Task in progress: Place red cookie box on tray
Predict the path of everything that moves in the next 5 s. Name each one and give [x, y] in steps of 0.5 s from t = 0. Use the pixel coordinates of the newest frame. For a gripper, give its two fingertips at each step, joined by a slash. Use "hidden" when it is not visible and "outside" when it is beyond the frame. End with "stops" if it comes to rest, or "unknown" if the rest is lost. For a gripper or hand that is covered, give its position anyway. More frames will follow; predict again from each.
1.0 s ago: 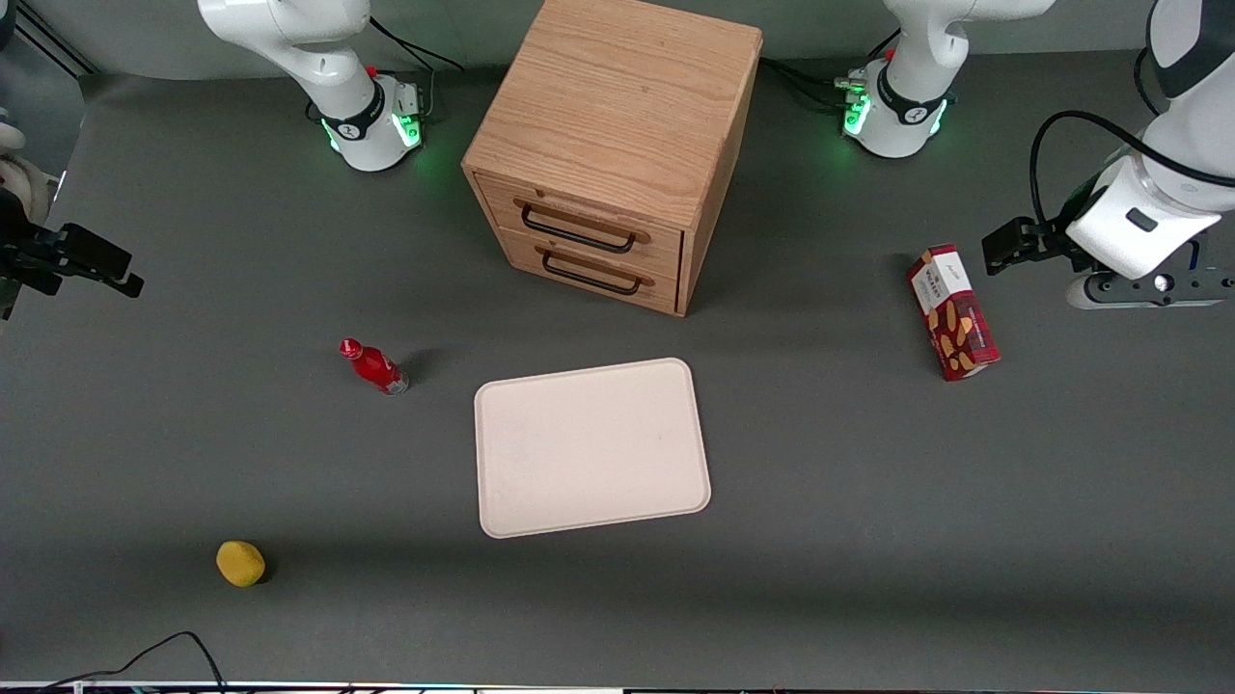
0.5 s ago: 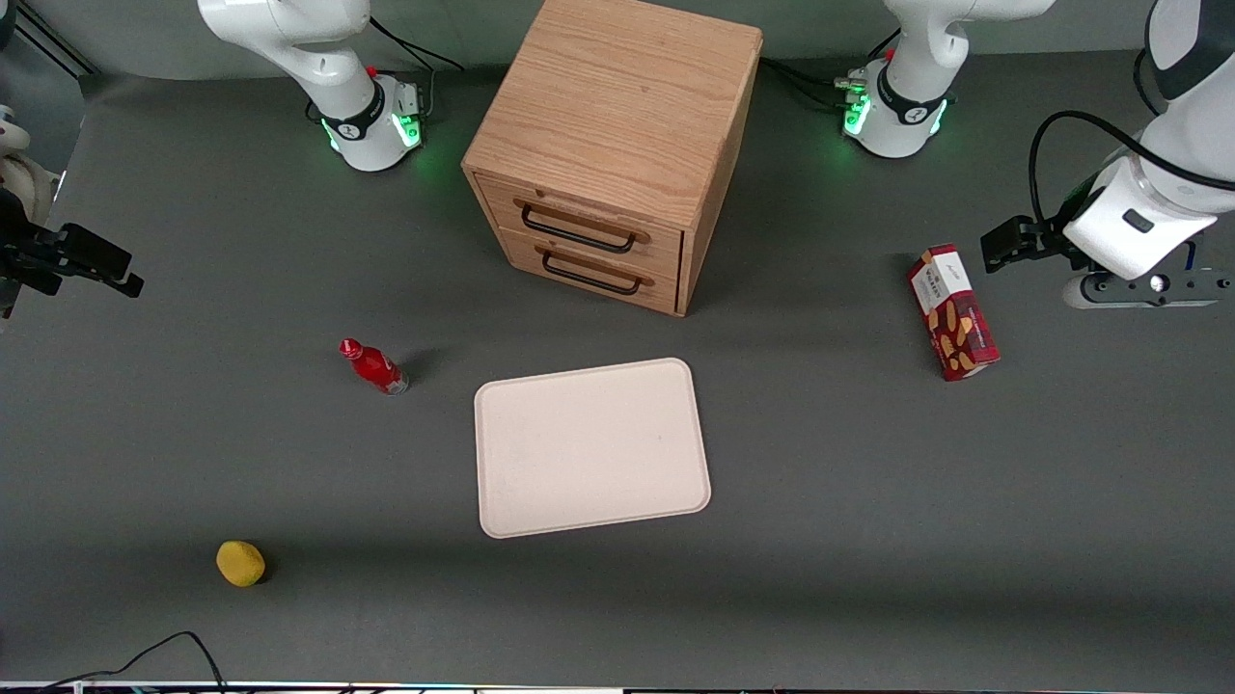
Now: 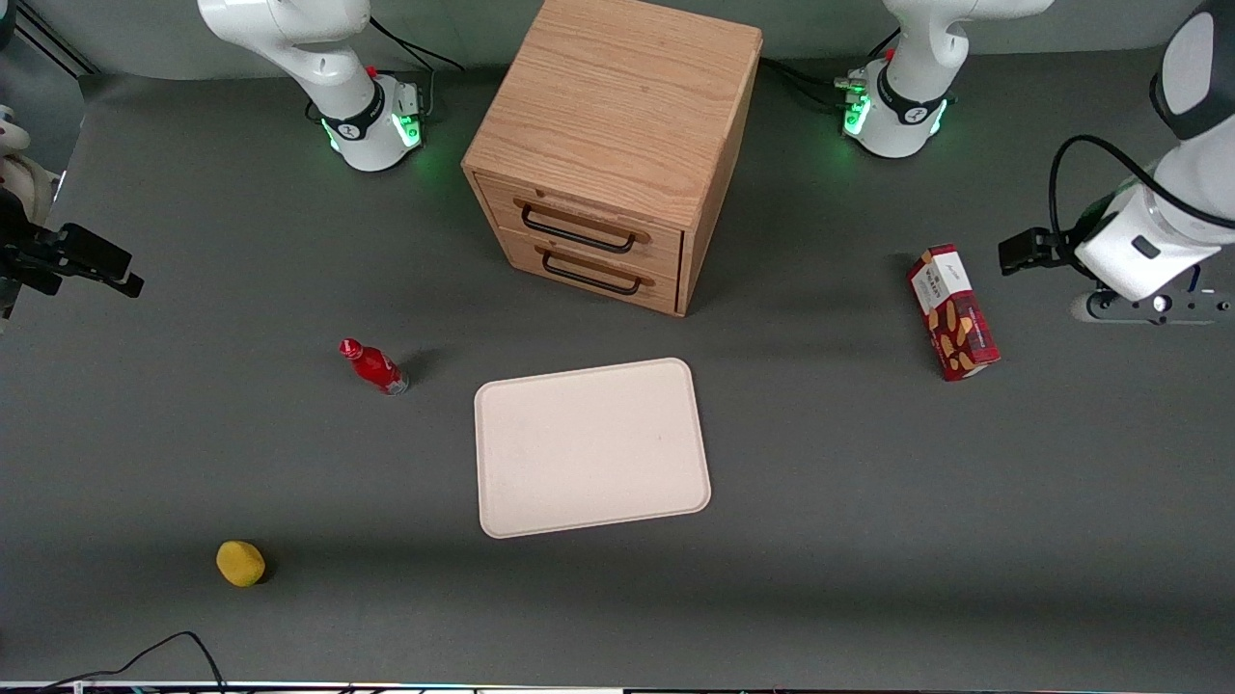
red cookie box: [953, 312] [953, 312] [953, 312] [953, 312] [953, 312] [958, 311] [987, 274] [1034, 205] [977, 197] [838, 249] [721, 341]
gripper: [1006, 268]/[1084, 268] [997, 295]/[1067, 296] [966, 304]/[1027, 304] [944, 314]/[998, 312] [942, 320]/[987, 317] [956, 322]/[968, 321] [980, 289]/[990, 289] [1036, 209]/[1049, 209] [986, 210]/[998, 209] [834, 258]/[846, 255] [708, 363]/[719, 360]

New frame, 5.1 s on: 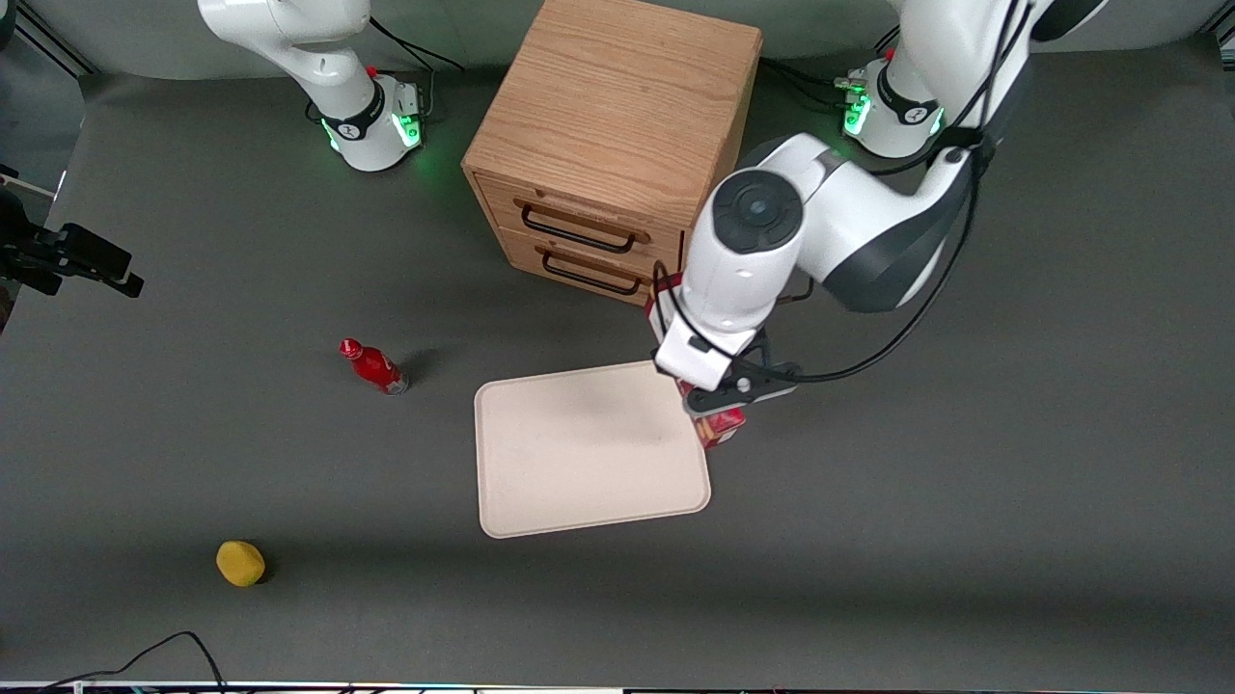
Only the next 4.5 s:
red cookie box: [699, 362] [666, 395] [661, 415] [654, 420] stops
gripper: [692, 376]/[703, 373] [657, 401]/[667, 398] [656, 426]/[666, 423] [649, 431]/[658, 428] [649, 436]/[658, 434] [641, 444]/[669, 435] [641, 431]/[695, 415] [685, 372]/[749, 366] [811, 330]/[881, 333] [936, 296]/[1011, 302]

